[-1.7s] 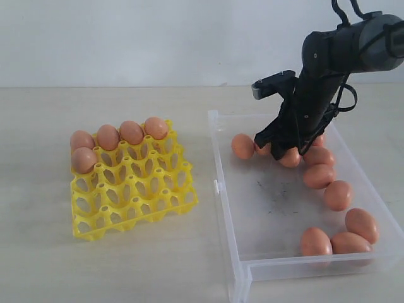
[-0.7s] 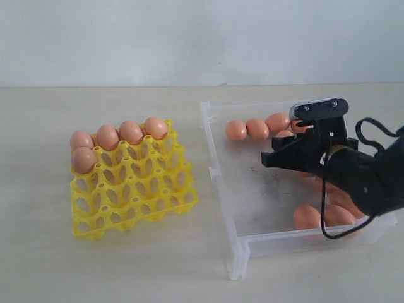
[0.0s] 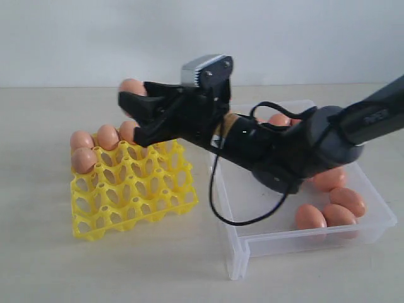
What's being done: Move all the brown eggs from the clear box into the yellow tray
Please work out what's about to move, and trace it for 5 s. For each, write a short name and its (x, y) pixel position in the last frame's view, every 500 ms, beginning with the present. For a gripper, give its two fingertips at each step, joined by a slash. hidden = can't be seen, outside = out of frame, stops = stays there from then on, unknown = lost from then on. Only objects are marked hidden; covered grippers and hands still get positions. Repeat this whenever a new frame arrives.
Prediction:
brown egg: (132, 92) (105, 139) (105, 145) (106, 147) (106, 147) (106, 148) (106, 149) (107, 150) (104, 150) (101, 153) (101, 155)
yellow egg tray: (131, 181) (131, 181) (131, 181) (131, 181) (131, 181) (131, 181) (131, 181) (131, 181) (125, 181) (119, 184) (117, 185)
robot's right gripper: (122, 100)/(142, 91) (90, 146)/(111, 138) (99, 147)/(119, 139) (100, 149)/(120, 141) (99, 149)/(120, 140) (99, 146)/(120, 137) (94, 149)/(125, 138) (94, 141)/(118, 132) (116, 145)/(116, 145) (106, 143)/(106, 143) (114, 146)/(114, 146)

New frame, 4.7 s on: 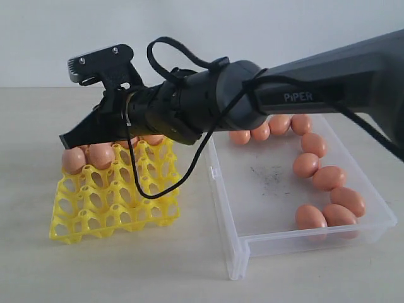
robot's right gripper: (101, 123)/(101, 123) (110, 154)/(110, 154) (100, 152)/(100, 152) (119, 143)/(119, 143) (251, 106)/(251, 105) (270, 95)/(270, 95) (319, 141)/(319, 141) outside (359, 88)/(359, 88) (245, 87)/(245, 87) (295, 71)/(295, 71)

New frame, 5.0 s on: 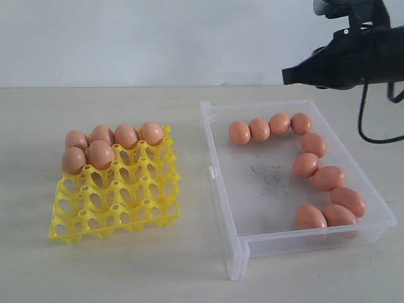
brown egg: (306, 165) (302, 163) (298, 161) (301, 161) (308, 163) (310, 162) (310, 162) (309, 163) (301, 154) (279, 132) (244, 113)
clear plastic box: (292, 179) (292, 179) (292, 179) (292, 179) (292, 179) (292, 179) (292, 179) (292, 179) (290, 178) (285, 173) (283, 170)
robot's right gripper: (295, 71)/(295, 71) (308, 146)/(334, 148) (285, 150)/(308, 160) (291, 152)/(314, 161) (293, 151)/(320, 152) (297, 164)/(318, 148) (291, 148)/(322, 148) (292, 154)/(325, 161) (294, 158)/(319, 164) (263, 139)/(284, 138) (252, 115)/(275, 111)

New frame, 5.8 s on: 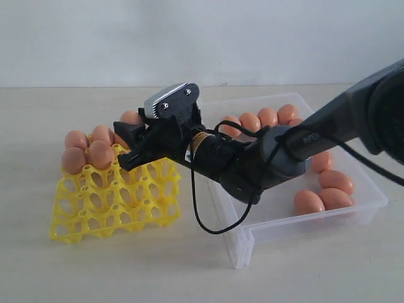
brown egg: (131, 123) (124, 147) (124, 146) (126, 150) (126, 150) (128, 151) (129, 152) stops
robot's right gripper: (119, 125)/(140, 113) (112, 153)/(131, 138) (116, 152)/(134, 138) (113, 158)/(136, 139) (109, 154)/(132, 135) (133, 134)/(142, 128) (130, 160)/(130, 160) (185, 110)/(185, 110) (305, 168)/(324, 161) (332, 180)/(346, 165) (331, 179)/(346, 169)

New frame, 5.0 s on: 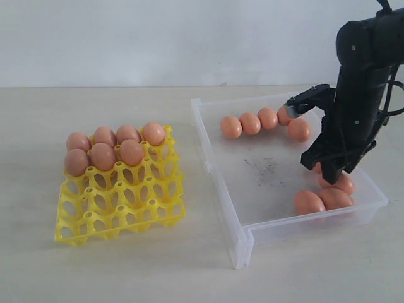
brown egg: (336, 182) (337, 183) (337, 183) (337, 184) (336, 187) (338, 187) (337, 184) (335, 181) (300, 153) (241, 102) (172, 107)
robot's right gripper: (329, 179)/(344, 169) (321, 180)/(336, 170) (324, 180)/(338, 169) (320, 183)/(343, 166) (320, 202)/(340, 187) (323, 200)/(342, 185) (321, 192)/(340, 176) (316, 187)/(333, 173) (269, 144)/(289, 138) (228, 108)/(251, 105) (162, 93)/(180, 90)

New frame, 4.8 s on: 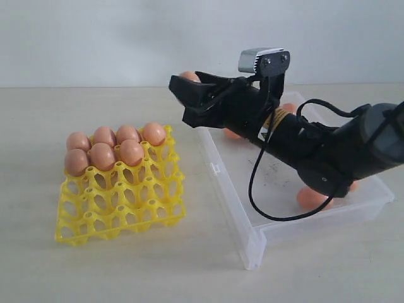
brown egg: (189, 82) (146, 144) (141, 143) (144, 144) (147, 144) (150, 145) (154, 148) stops
robot's right gripper: (175, 83)/(196, 78) (135, 145)/(150, 132) (129, 145)/(145, 132) (145, 140)/(162, 131) (137, 146)/(155, 136) (141, 150)/(158, 140) (140, 147)/(163, 135) (168, 88)/(183, 80) (291, 177)/(301, 172) (323, 179)/(349, 169) (306, 174)/(333, 169)

